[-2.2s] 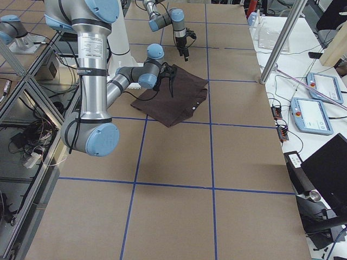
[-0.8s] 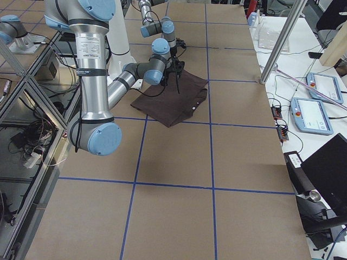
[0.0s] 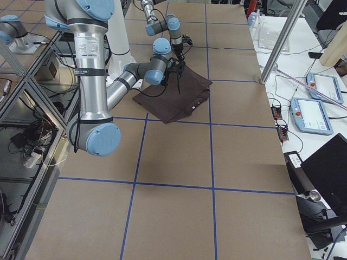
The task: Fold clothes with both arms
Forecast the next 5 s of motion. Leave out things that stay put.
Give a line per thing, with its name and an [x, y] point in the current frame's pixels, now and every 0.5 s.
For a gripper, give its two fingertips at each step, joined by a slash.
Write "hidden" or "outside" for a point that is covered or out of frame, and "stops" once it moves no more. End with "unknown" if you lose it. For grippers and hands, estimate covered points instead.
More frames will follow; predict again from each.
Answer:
dark brown shirt: [174, 93] [188, 84] [198, 78] [201, 78] stops
robot's left gripper: [180, 65]/[180, 65] [204, 57]/[204, 57] [227, 59]/[227, 59] [230, 59]/[231, 61] [222, 54]/[225, 59] [200, 46]/[203, 50] [177, 55]/[183, 58] [170, 59]/[176, 62] [168, 60]/[173, 63] [169, 62]/[172, 63] [170, 60]/[170, 60]
robot's right gripper: [171, 72]/[166, 85] [171, 72]/[167, 84] [172, 72]/[167, 84] [173, 73]/[168, 85] [176, 76]/[171, 88] [178, 77]/[173, 89] [179, 79]/[174, 91] stops

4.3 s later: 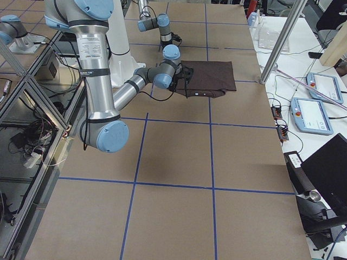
robot's right gripper: [180, 79]/[175, 91] [180, 80]/[175, 91] [178, 83]/[172, 93] [176, 80]/[170, 89] [173, 82]/[168, 91] [173, 83]/[166, 90] [171, 85]/[165, 92] [170, 86]/[165, 93] [169, 87]/[166, 92] [169, 87]/[166, 91] [169, 87]/[168, 89]

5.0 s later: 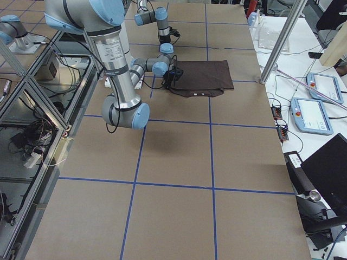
dark brown shirt: [199, 77] [194, 77] [189, 76] [184, 75] [187, 74] [191, 74] [195, 74] [198, 75] [201, 76] stops
robot's left gripper: [168, 58]/[169, 58] [168, 58]/[169, 58] [162, 56]/[162, 56] [151, 52]/[151, 52] [161, 49]/[161, 49] [180, 45]/[180, 45] [191, 47]/[191, 47] [207, 53]/[208, 54] [218, 43]/[223, 47] [219, 32]/[222, 37] [220, 10]/[219, 16]
robot's right gripper: [169, 87]/[168, 89] [170, 85]/[169, 86] [166, 79]/[165, 79] [157, 74]/[157, 74] [168, 72]/[168, 73] [189, 69]/[189, 70] [204, 71]/[204, 71] [215, 75]/[214, 76] [230, 73]/[224, 81] [234, 86]/[231, 96] [233, 114]/[236, 127]

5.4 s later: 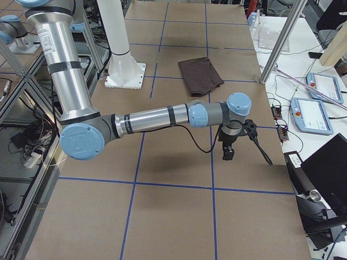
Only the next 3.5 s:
robot's left gripper: outside/[214, 3] outside/[207, 3] outside/[201, 4] outside stops
robot's right gripper: [221, 140]/[226, 157] [213, 156]/[221, 174] [206, 167]/[214, 185] [198, 157]/[202, 176] [189, 155]/[190, 174] [187, 168]/[188, 188] [189, 169]/[189, 188] [189, 168]/[190, 187]

